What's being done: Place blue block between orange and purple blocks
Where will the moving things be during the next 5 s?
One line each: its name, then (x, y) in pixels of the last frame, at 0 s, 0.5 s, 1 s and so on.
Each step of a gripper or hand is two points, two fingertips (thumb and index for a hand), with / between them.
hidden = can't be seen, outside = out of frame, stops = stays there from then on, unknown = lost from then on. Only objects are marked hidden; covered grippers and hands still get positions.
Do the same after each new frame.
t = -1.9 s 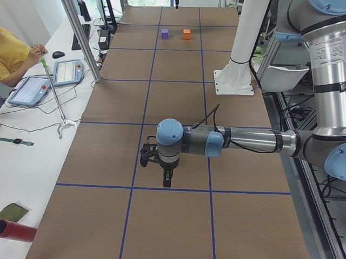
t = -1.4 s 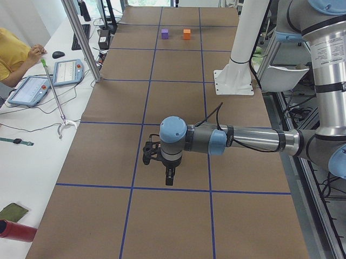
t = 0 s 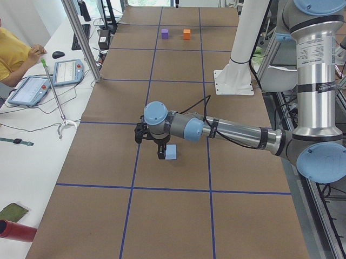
light blue block: (171, 152) (171, 152) (171, 152) (171, 152) (171, 152) (171, 152) (171, 152) (171, 152) (171, 151) (173, 132) (175, 103)
robot's left gripper: (163, 157)/(165, 139) (166, 151)/(167, 136) (167, 155)/(168, 140) (170, 154)/(171, 140) (172, 158)/(172, 145) (170, 162)/(170, 149) (169, 161)/(168, 147) (170, 160)/(169, 147) (171, 160)/(170, 148) (170, 141)/(168, 133) (172, 104)/(171, 97)

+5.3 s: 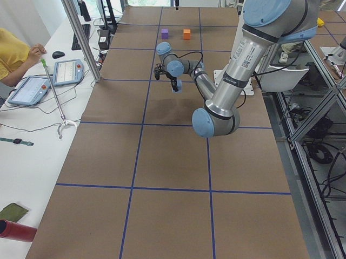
light blue block: (177, 86) (175, 80) (174, 74) (173, 71) stops
robot's left gripper: (177, 90)/(177, 84) (175, 76)/(175, 71) (174, 75)/(174, 70) (172, 74)/(173, 67) (170, 71)/(171, 63) (167, 67)/(168, 58) (171, 82)/(171, 72) (170, 84)/(169, 74) (169, 87)/(168, 76) stops
robot's right gripper: (178, 9)/(176, 5) (177, 10)/(176, 6) (178, 12)/(176, 8) (178, 13)/(175, 9) (177, 15)/(174, 11) (173, 24)/(171, 20) (169, 39)/(169, 35) (172, 59)/(172, 55) (172, 68)/(172, 64) (170, 69)/(169, 64) (173, 72)/(172, 66)

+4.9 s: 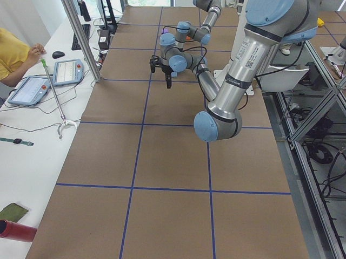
light blue block: (172, 71) hidden hidden hidden hidden hidden hidden hidden (175, 32) stops
hand on the left: (37, 50)/(41, 53) (37, 49)/(41, 53) (37, 49)/(40, 53) (37, 49)/(40, 53) (36, 48)/(39, 52) (35, 46)/(37, 51) (36, 45)/(37, 47) (38, 43)/(37, 43) (39, 42)/(37, 40) (42, 43)/(39, 42) (43, 44)/(40, 42)
hand on the right: (42, 49)/(45, 52) (42, 49)/(45, 53) (42, 49)/(45, 53) (42, 49)/(44, 53) (40, 49)/(42, 53) (38, 48)/(39, 52) (40, 46)/(42, 50) (42, 44)/(45, 47) (44, 42)/(47, 46) stops
robot's right gripper: (173, 71)/(171, 66) (173, 73)/(171, 67) (173, 75)/(171, 69) (172, 72)/(170, 68) (170, 50)/(169, 46) (169, 34)/(169, 30) (172, 31)/(173, 28) (175, 31)/(175, 28) (174, 34)/(175, 31) stops

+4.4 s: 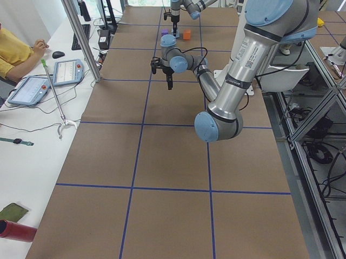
robot's left gripper: (170, 90)/(169, 80) (170, 90)/(169, 80) (170, 89)/(169, 79) (170, 89)/(168, 78) (169, 91)/(168, 81) (164, 109)/(166, 97) (150, 145)/(156, 129) (140, 175)/(148, 157) (140, 178)/(147, 160) (142, 181)/(149, 162) (144, 183)/(150, 164)
robot's right gripper: (175, 36)/(175, 32) (175, 36)/(175, 33) (175, 36)/(175, 32) (175, 34)/(174, 30) (172, 24)/(172, 20) (170, 12)/(169, 8) (169, 5)/(169, 1) (173, 4)/outside stops

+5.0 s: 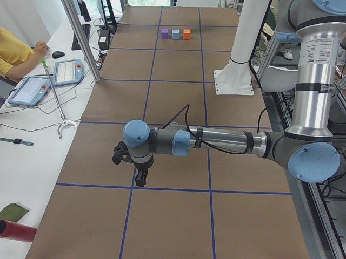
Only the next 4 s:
robot's left gripper: (144, 183)/(150, 164) (145, 184)/(151, 165) (147, 187)/(153, 168) (148, 188)/(153, 169) (149, 190)/(154, 170) (154, 194)/(159, 175) (155, 198)/(160, 178) stops

